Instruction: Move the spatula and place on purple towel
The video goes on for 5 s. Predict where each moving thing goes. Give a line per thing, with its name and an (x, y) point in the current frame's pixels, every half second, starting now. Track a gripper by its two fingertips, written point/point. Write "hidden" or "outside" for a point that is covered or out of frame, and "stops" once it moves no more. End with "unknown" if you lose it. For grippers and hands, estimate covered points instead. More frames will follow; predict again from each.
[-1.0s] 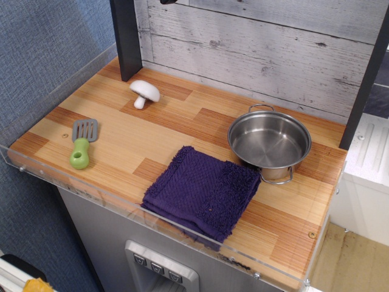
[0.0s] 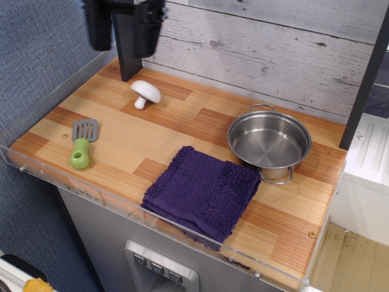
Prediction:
gray spatula with green handle: (83, 142) (83, 142) (83, 142) (83, 142) (83, 142) (85, 144) (85, 150) (83, 151) (84, 145) (139, 116) (190, 128)
black robot gripper: (101, 49)/(142, 57) (93, 95)/(135, 104) (104, 116)/(142, 131) (65, 133)/(103, 146) (52, 132)/(89, 144) (71, 138)/(105, 153) (71, 151)/(104, 167) (66, 159)/(92, 172) (69, 158)/(86, 165) (122, 129)/(141, 136) (173, 141)/(191, 148)

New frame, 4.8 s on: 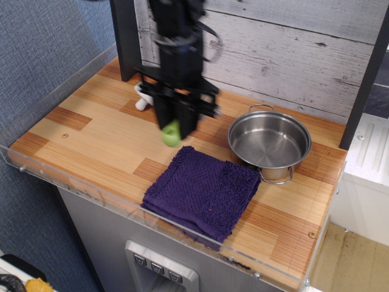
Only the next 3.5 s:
gray spatula with green handle: (184, 117) (199, 143) (194, 158) (196, 178) (198, 182) stops
black robot gripper: (167, 130)/(185, 137) (182, 157)/(201, 164) (172, 171)/(191, 181) (171, 191)/(189, 203) (158, 148)/(183, 159) (139, 87)/(173, 97) (120, 26)/(163, 35) (154, 6)/(196, 16)

